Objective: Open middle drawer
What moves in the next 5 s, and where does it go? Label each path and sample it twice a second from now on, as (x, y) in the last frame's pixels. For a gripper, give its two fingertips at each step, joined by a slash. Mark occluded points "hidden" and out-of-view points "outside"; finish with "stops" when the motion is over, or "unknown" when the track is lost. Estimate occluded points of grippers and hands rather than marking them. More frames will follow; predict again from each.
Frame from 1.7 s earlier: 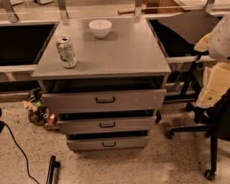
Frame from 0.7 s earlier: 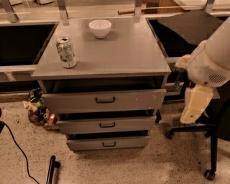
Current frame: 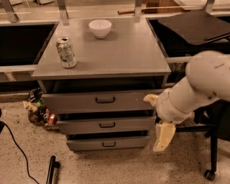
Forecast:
robot gripper: (144, 99)/(157, 150) (137, 110)/(149, 158) (133, 116)/(146, 160) (131, 120)/(143, 160) (128, 125)/(141, 160) (127, 122)/(139, 157) (126, 120)/(138, 153) (125, 118)/(136, 150) (125, 115)/(134, 147) (126, 115)/(133, 146) (125, 115)/(131, 144)

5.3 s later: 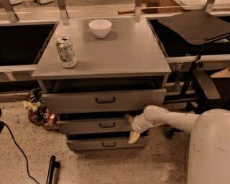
grey drawer with black handle: (107, 123) (106, 126) (107, 129) (107, 130) (107, 130) (107, 130) (107, 130) (107, 131) (107, 133) (107, 134) (107, 138)
robot gripper: (125, 116)/(129, 143) (125, 122)/(127, 140) (125, 127)/(126, 135) (126, 129)/(126, 136) (126, 129)/(126, 137) (126, 125)/(130, 145) (127, 120)/(134, 153) (129, 127)/(134, 158) (131, 133)/(132, 159) (130, 137)/(131, 151) (130, 145)/(131, 151)

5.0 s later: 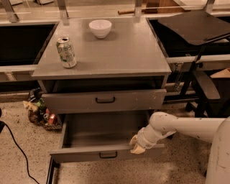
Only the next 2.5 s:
robot gripper: (130, 145)/(131, 151) (130, 146)/(131, 152) (130, 147)/(131, 153) (130, 147)/(131, 153) (130, 146)/(132, 158) (130, 145)/(133, 162)

